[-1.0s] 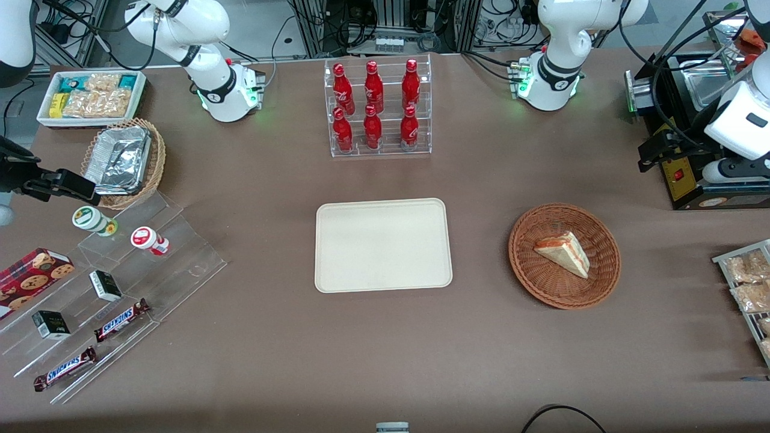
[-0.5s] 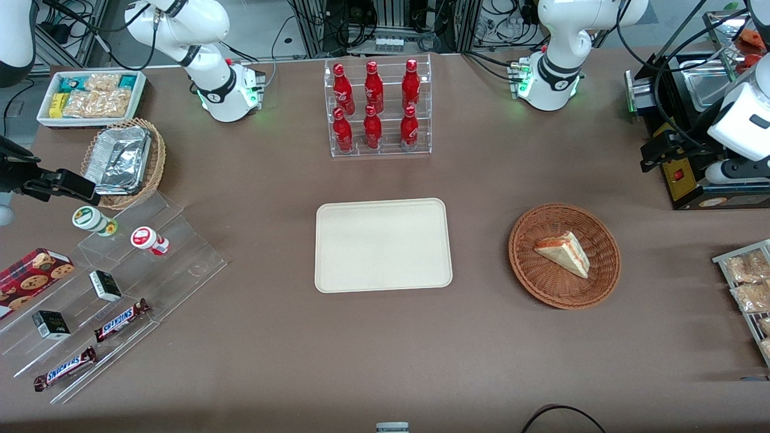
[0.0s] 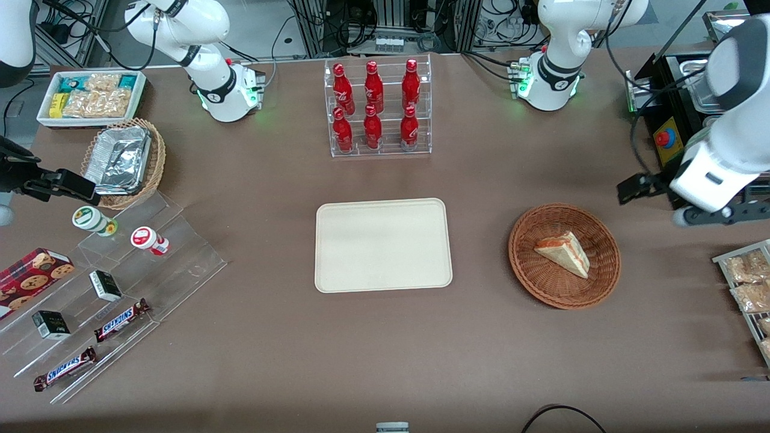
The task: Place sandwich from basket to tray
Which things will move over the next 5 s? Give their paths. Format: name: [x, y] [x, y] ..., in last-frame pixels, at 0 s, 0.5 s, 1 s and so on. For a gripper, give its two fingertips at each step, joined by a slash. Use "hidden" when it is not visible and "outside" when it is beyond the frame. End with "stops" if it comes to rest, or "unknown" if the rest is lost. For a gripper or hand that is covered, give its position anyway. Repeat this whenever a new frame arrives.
triangular sandwich: [564, 253] [564, 253] [564, 253] [564, 253] [564, 253] [564, 253] [564, 253] [569, 250] [575, 247] [536, 253] [469, 253]
gripper: [622, 199]/[667, 195] [581, 231]/[617, 219] [569, 247]/[594, 226] [567, 243]/[590, 222] [562, 252]/[582, 230] [559, 253]/[579, 230] [559, 256]/[577, 233] [564, 251]/[569, 242] [577, 240]/[580, 236] [536, 243]/[541, 239] [464, 237]/[470, 235]

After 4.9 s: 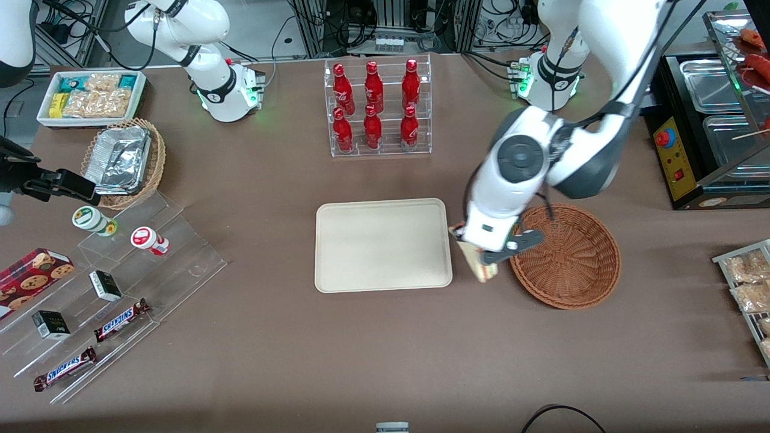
triangular sandwich: [476, 254] [418, 250] [399, 245] [386, 241] stops
gripper: [473, 238]/[479, 236] [414, 231]/[419, 231] [390, 227]/[395, 227] [384, 227]/[389, 227] [381, 225]/[385, 225] [369, 226]/[394, 226] [369, 238]/[404, 236] [417, 255]/[455, 242] [491, 248]/[533, 237] [568, 220]/[616, 214] [638, 193]/[688, 193]

